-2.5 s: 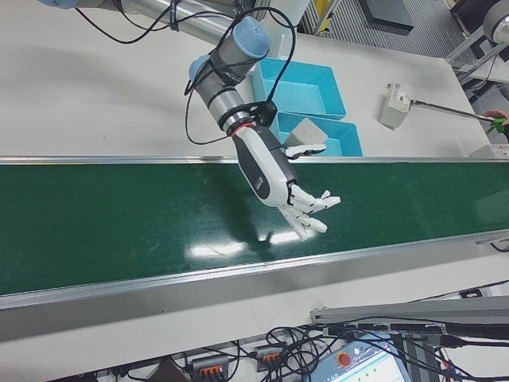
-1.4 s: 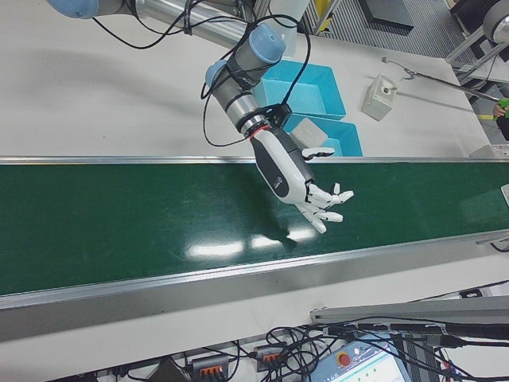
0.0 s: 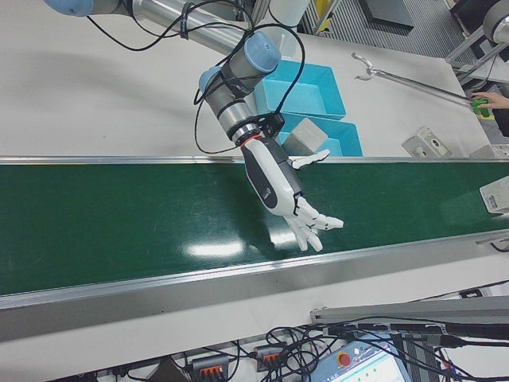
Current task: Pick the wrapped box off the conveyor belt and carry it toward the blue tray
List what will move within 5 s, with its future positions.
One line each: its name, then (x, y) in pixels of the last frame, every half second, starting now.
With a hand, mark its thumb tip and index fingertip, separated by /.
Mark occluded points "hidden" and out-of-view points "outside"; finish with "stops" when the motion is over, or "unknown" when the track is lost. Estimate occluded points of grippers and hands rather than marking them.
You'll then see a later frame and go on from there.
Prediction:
large wrapped white box: (503, 193) (498, 193) (493, 192) (488, 192) (482, 192) (475, 193) (466, 193) (457, 194) (447, 195) (437, 195) (427, 196)
small white printed box: (427, 147) (426, 147) (436, 148) (467, 149) (488, 150) hidden hidden hidden hidden hidden hidden
white five-fingered robot hand: (328, 152)/(343, 224) (333, 150)/(348, 227) (336, 149)/(351, 228) (337, 148)/(350, 228) (337, 147)/(350, 228) (337, 147)/(351, 227) (338, 146)/(352, 223) (338, 144)/(352, 220) (336, 146)/(350, 222) (333, 149)/(346, 226) (330, 152)/(341, 230)
human hand: (478, 106)/(472, 95) (458, 125)/(452, 126) (455, 139)/(448, 143) (483, 143)/(471, 137) (501, 146)/(489, 138) (498, 146)/(493, 150) (494, 146)/(489, 152) (491, 145)/(486, 153) stops

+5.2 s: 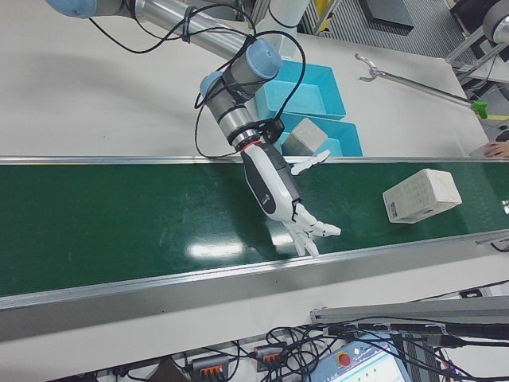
large wrapped white box: (422, 196) (411, 196) (399, 197) (387, 197) (374, 198) (362, 199) (348, 200) (338, 197) (329, 194) (326, 186) (345, 159)
white five-fingered robot hand: (328, 153)/(340, 232) (328, 153)/(339, 232) (328, 153)/(339, 232) (328, 153)/(338, 232) (326, 155)/(335, 233) (325, 157)/(333, 234) (321, 160)/(328, 237) (315, 163)/(327, 229) (309, 167)/(328, 220) (310, 164)/(333, 207) (334, 135)/(353, 181)

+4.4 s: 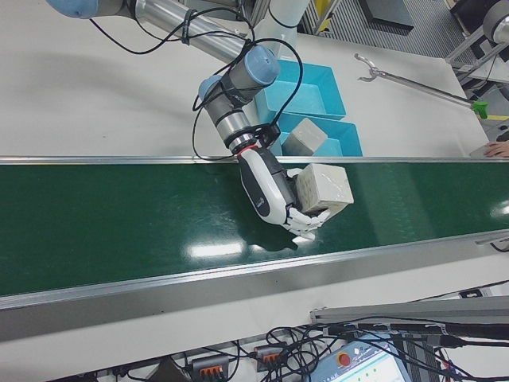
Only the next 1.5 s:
large wrapped white box: (321, 192) (342, 163) (357, 145) (372, 127)
white five-fingered robot hand: (305, 170)/(328, 213) (329, 139)/(349, 185) (348, 123)/(364, 167) (366, 106)/(379, 148)

